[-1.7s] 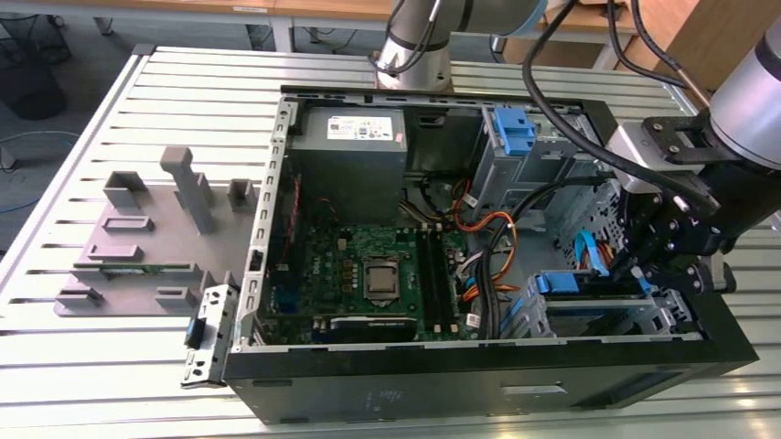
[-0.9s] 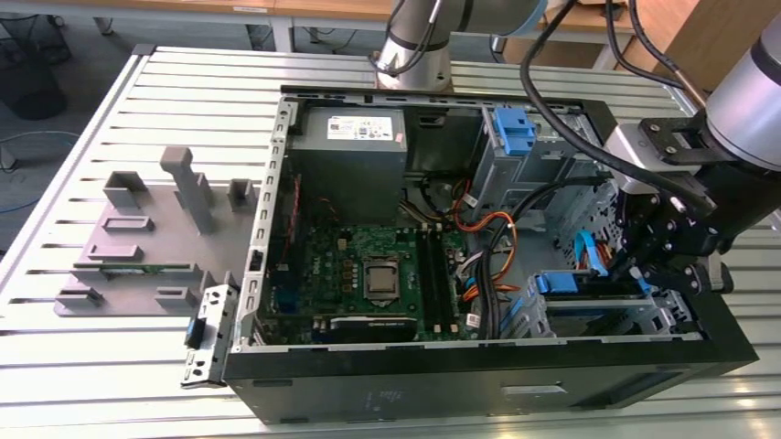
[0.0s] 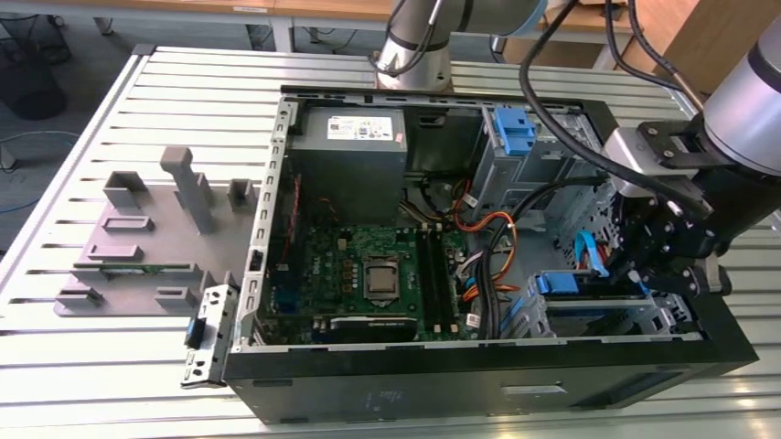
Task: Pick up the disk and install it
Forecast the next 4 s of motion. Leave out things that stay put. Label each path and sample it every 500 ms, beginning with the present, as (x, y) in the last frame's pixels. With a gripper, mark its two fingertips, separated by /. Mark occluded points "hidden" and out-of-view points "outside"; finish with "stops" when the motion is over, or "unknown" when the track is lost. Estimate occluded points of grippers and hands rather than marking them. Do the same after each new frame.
gripper: (617, 271)/(621, 278) (618, 267)/(624, 280) (624, 261)/(630, 274) (630, 255)/(636, 268) (631, 253)/(638, 267) (627, 253)/(633, 266) stops

